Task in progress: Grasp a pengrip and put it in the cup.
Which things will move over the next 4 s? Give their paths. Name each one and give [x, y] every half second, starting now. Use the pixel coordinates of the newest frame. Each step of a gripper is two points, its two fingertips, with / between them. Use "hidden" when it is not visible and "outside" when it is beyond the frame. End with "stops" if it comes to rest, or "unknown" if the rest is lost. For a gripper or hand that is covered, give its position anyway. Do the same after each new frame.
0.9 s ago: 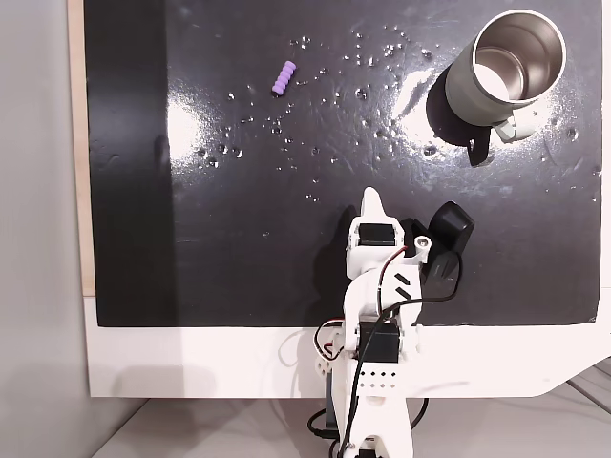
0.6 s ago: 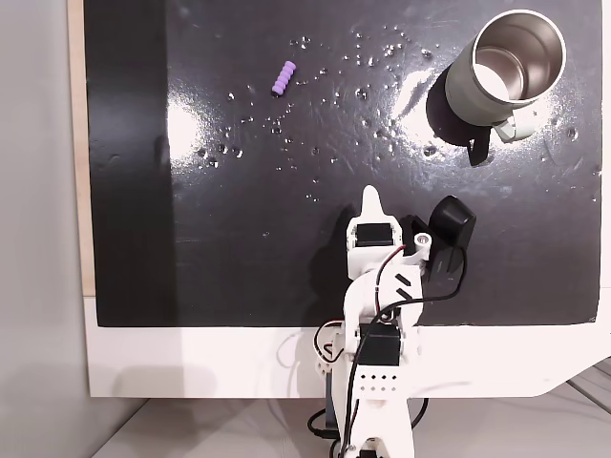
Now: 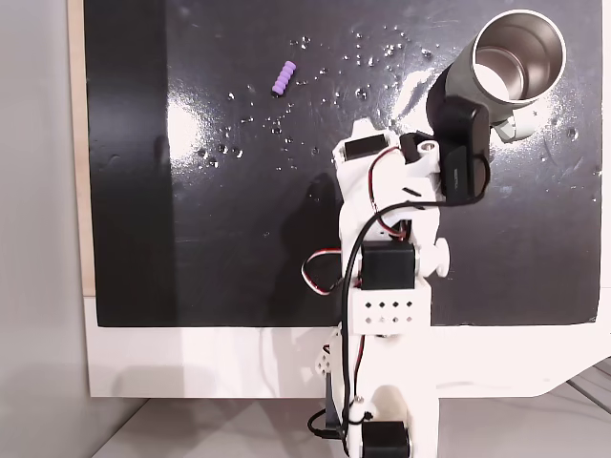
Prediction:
purple pen grip: [284, 78] [284, 78] [284, 78] hidden hidden hidden hidden hidden [472, 46]
gripper: [362, 128]/[362, 128] [358, 83]/[358, 83] [334, 74]/[326, 60] [311, 86]/[296, 68] [308, 87]/[292, 70] [300, 86]/[284, 72] [297, 87]/[296, 86] [328, 45]/[328, 45] [475, 34]/[475, 33]

